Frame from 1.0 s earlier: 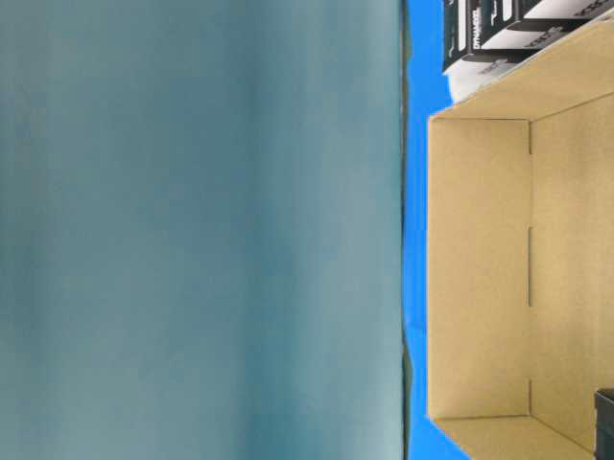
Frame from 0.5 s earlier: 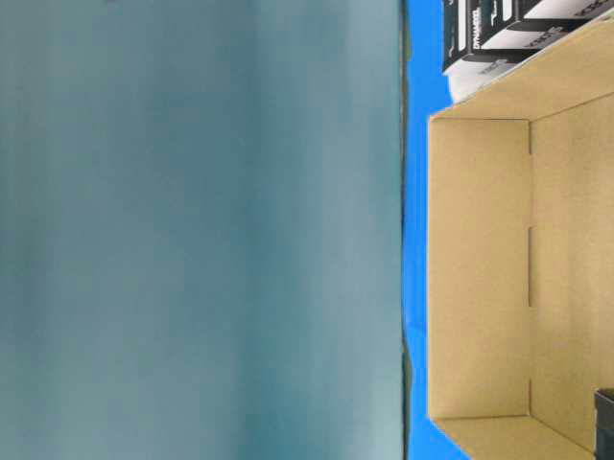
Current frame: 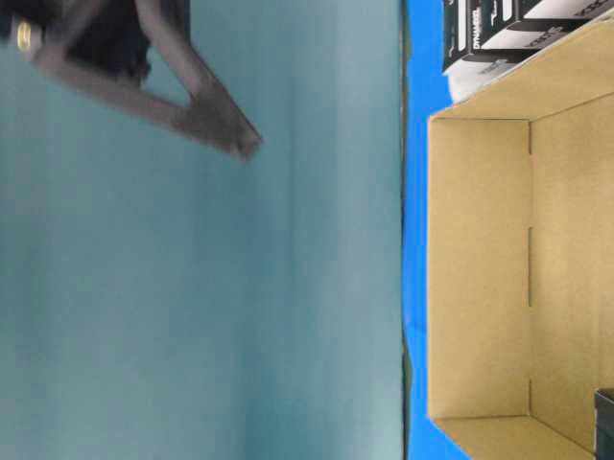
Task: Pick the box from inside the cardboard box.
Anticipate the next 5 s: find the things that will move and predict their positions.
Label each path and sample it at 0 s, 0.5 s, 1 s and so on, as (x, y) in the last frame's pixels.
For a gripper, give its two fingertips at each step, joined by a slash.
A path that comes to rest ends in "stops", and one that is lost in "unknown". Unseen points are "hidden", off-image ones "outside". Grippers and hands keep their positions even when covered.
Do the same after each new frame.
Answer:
small black and white Dynamixel box: (607, 426) (607, 426) (607, 426) (607, 426) (607, 426) (603, 424) (597, 419) (590, 415) (588, 413) (586, 413) (593, 419)
robot's right gripper: (235, 137)/(235, 137) (329, 279)/(329, 278) (389, 358)/(387, 355) outside/(435, 410) outside/(558, 442) outside/(597, 441) outside/(556, 388) (591, 439)/(533, 382) outside/(482, 414) outside/(483, 442) outside/(542, 453)

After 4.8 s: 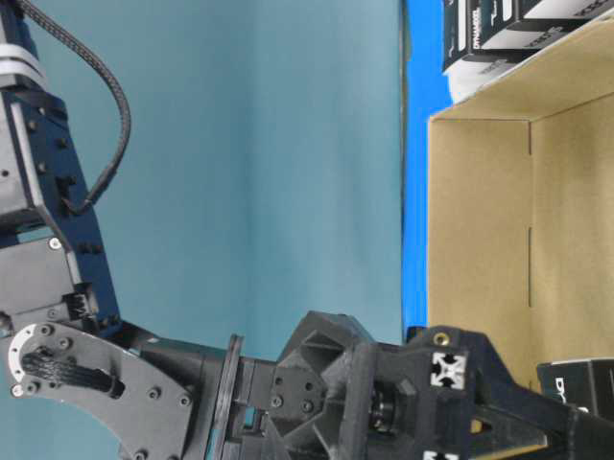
small black and white Dynamixel box: (585, 412) (603, 428) (605, 431) (540, 417) (458, 399) (300, 265) hidden hidden hidden hidden hidden
robot's right gripper: outside/(531, 450) outside/(604, 453) outside outside/(611, 424) (495, 443)/(468, 397) (250, 80)/(262, 94) outside outside outside outside outside

